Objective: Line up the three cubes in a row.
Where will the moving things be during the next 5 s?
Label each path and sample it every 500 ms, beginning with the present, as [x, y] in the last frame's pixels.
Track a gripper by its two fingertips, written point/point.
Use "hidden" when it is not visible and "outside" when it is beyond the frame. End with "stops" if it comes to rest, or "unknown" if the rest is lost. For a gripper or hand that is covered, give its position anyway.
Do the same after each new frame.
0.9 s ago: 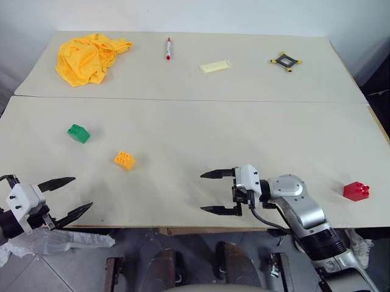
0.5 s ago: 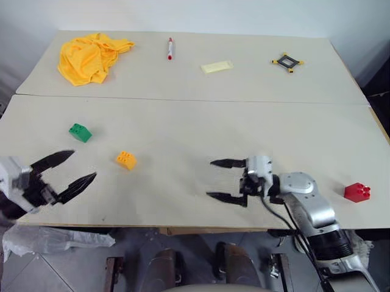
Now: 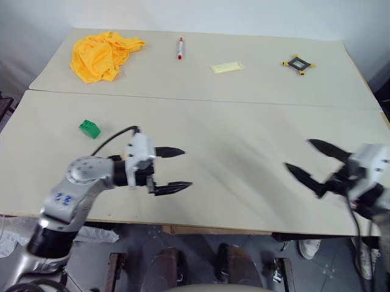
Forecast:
red cube: hidden [364, 197] [369, 200] [368, 199] [347, 178] [258, 154] [243, 159] [241, 159] stops
left gripper: [185, 152]/[193, 183] [221, 165]/[227, 196] [227, 172]/[230, 203] [227, 170]/[229, 204] [216, 159]/[220, 192] [171, 156]/[174, 187] [150, 153]/[157, 183] [102, 149]/[121, 172] [36, 188]/[63, 198] [55, 142]/[81, 148] [74, 128]/[94, 133]
right gripper: [307, 140]/[285, 163] outside [373, 189]/[379, 197] [365, 193]/[355, 199] [345, 175]/[336, 179] [259, 147]/[253, 161] [246, 150]/[245, 167] [263, 143]/[261, 172] [248, 151]/[242, 184] [244, 133]/[234, 165] [244, 134]/[231, 165]

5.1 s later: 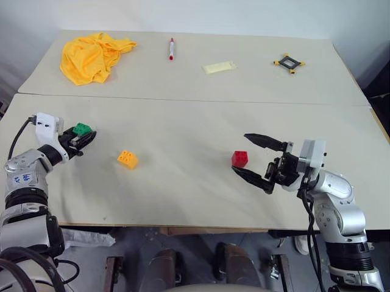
green cube: [82, 131] [136, 114] [173, 136] [205, 155] [201, 155] stops
yellow-orange cube: [127, 159] [134, 158] hidden hidden hidden [129, 159] [130, 159] [131, 159] [133, 155] [134, 150] [158, 151]
left gripper: [78, 127]/[96, 131] [138, 106]/[147, 122] [176, 128]/[182, 143] [207, 147]/[210, 162] [176, 131]/[180, 154] [146, 116]/[151, 146] [123, 137]/[139, 156] [125, 149]/[149, 160] [134, 147]/[148, 158] [144, 145]/[147, 157] [168, 148]/[167, 159]
right gripper: [244, 135]/[231, 166] [259, 136]/[244, 166] [276, 145]/[261, 174] [289, 153]/[274, 179] [271, 150]/[260, 179] [253, 148]/[245, 178] [235, 150]/[230, 184] [226, 153]/[222, 189] [230, 153]/[225, 188] [235, 153]/[227, 187] [248, 155]/[237, 188]

